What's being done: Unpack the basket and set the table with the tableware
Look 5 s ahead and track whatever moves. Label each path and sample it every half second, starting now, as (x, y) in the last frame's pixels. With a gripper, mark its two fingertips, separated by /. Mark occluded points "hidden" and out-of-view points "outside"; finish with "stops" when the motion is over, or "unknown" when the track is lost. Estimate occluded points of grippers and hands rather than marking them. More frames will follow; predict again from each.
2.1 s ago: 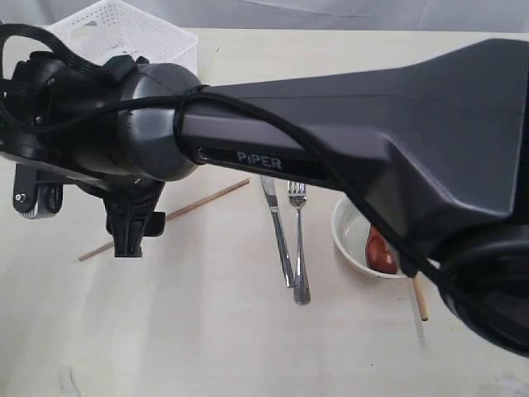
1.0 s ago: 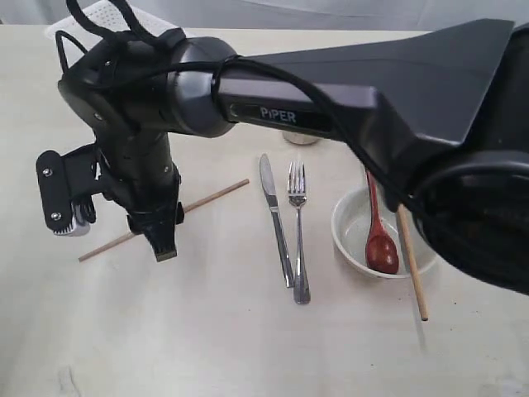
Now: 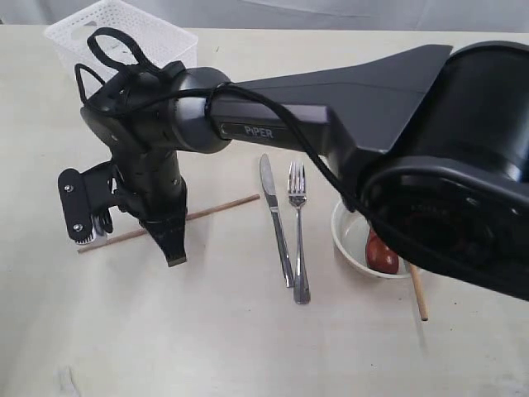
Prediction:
wooden chopstick: (169, 224) (163, 162) (289, 81) (429, 116) (432, 198) (430, 230) (424, 228) (418, 225) (418, 224) (417, 224) (414, 224)
robot's right gripper: (166, 230)/(165, 227) (125, 161)/(125, 156) (267, 23)/(271, 21) (451, 97)/(456, 97) (440, 209)/(445, 209) (418, 214)/(422, 214) (415, 208)/(420, 208) (411, 206)/(422, 207) (401, 204)/(430, 208) (387, 209)/(423, 210) (389, 217)/(428, 213)

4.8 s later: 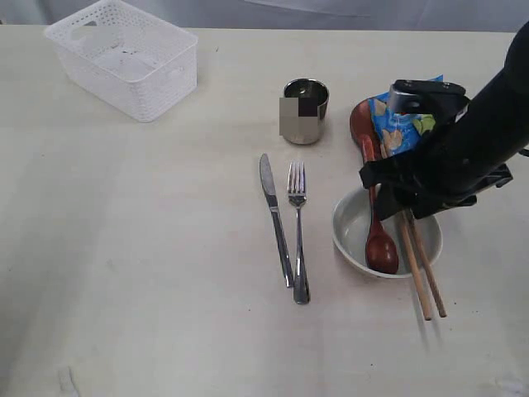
robot's right gripper: (379, 214)/(418, 212) (394, 223)/(434, 219) (398, 226)/(434, 222) (394, 232)/(430, 225) (395, 232)/(432, 226) (398, 169)/(433, 163) (464, 59)/(464, 59) outside stops

